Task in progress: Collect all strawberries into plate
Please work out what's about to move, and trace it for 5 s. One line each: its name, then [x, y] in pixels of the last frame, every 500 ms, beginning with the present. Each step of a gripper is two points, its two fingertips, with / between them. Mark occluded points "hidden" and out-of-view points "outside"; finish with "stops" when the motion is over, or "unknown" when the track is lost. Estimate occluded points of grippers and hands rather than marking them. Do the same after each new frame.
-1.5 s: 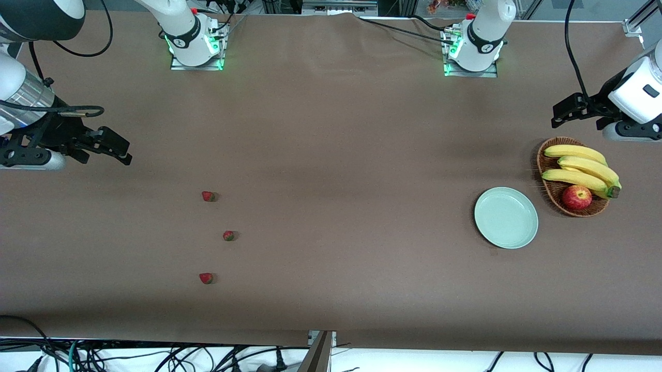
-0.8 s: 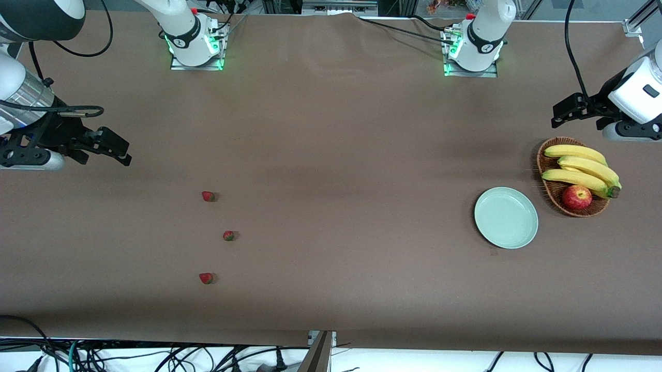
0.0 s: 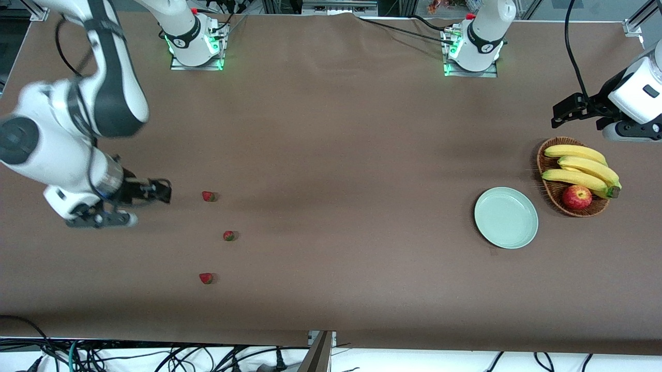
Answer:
small red strawberry: [206, 278] [206, 278] [206, 278] hidden hidden hidden hidden [351, 203] hidden hidden [371, 190]
robot's left gripper: [554, 124]/[595, 125] [554, 124]/[595, 125] [554, 124]/[595, 125] [554, 124]/[595, 125] [550, 121]/[591, 123] [548, 123]/[588, 125] [550, 123]/[590, 125] [549, 124]/[589, 126] [547, 127]/[587, 128] [529, 134]/[566, 136] [456, 178]/[484, 182]
robot's right gripper: [131, 200]/[166, 200] [174, 252]/[205, 248] [186, 272]/[215, 268] [193, 279]/[216, 275] [201, 280]/[212, 278] [228, 260]/[239, 258] [286, 230]/[297, 231] [349, 201]/[359, 204] [370, 188]/[381, 191] [355, 195]/[374, 201] [296, 213]/[318, 218]

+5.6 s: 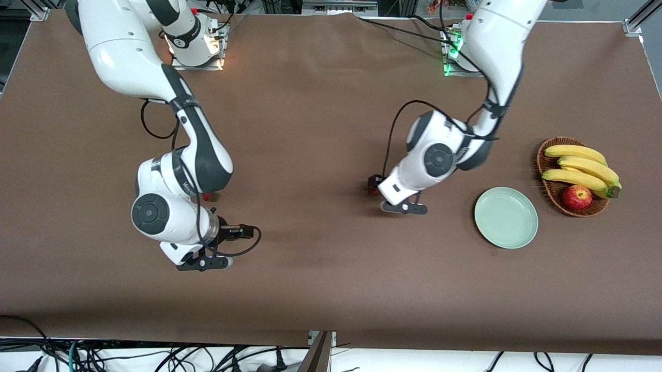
small red strawberry: [371, 190] hidden hidden hidden hidden hidden hidden [496, 205] hidden hidden [496, 205]
robot's left gripper: [374, 187]/[400, 190] [363, 187]/[384, 188] [376, 188]/[385, 189] [426, 182]/[436, 184] [491, 194]/[499, 200] [507, 208]/[512, 215] [501, 203]/[516, 222] [483, 191]/[503, 211] [415, 187]/[441, 199] [374, 194]/[400, 201] [365, 194]/[389, 199]
robot's right gripper: [217, 237]/[247, 236] [222, 236]/[246, 235] [220, 239]/[239, 236] [228, 238]/[237, 237] [285, 227]/[294, 228] [353, 209]/[361, 211] [365, 203]/[376, 206] [336, 215]/[352, 220] [249, 227]/[269, 227] [197, 205]/[217, 203] [202, 193]/[220, 191]

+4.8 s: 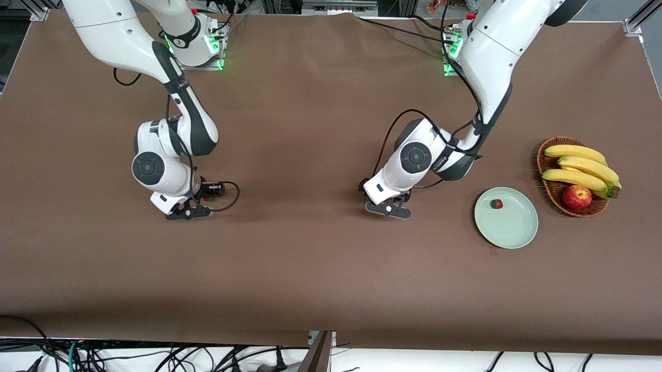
robot's left gripper: [366, 193]/[392, 199] [373, 198]/[385, 201] [399, 195]/[408, 198] [469, 202]/[478, 208] [491, 209]/[497, 217] [486, 209]/[498, 224] [461, 196]/[483, 216] [398, 192]/[423, 204] [373, 195]/[398, 202] [374, 196]/[393, 201] [384, 197]/[393, 199]
robot's right gripper: [200, 196]/[218, 194] [206, 193]/[215, 192] [209, 199]/[218, 198] [278, 206]/[287, 207] [357, 205]/[365, 207] [367, 201]/[384, 205] [338, 209]/[359, 216] [259, 205]/[286, 211] [191, 183]/[222, 184] [154, 158]/[190, 159] [118, 135]/[157, 135]

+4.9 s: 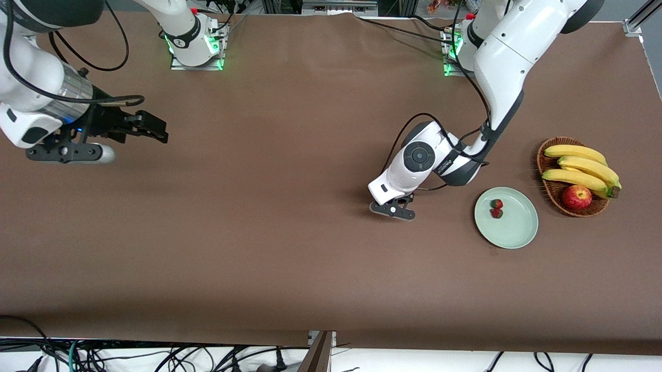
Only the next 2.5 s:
robot's left gripper: [380, 198]/[389, 200] [427, 196]/[436, 199] [494, 207]/[501, 215] [492, 208]/[506, 225] [503, 189]/[527, 212] [514, 156]/[551, 171]
robot's right gripper: [126, 140]/[165, 140] [101, 111]/[140, 112] [98, 108]/[137, 108] [97, 112]/[137, 111] [98, 116]/[137, 116] [94, 118]/[134, 119]

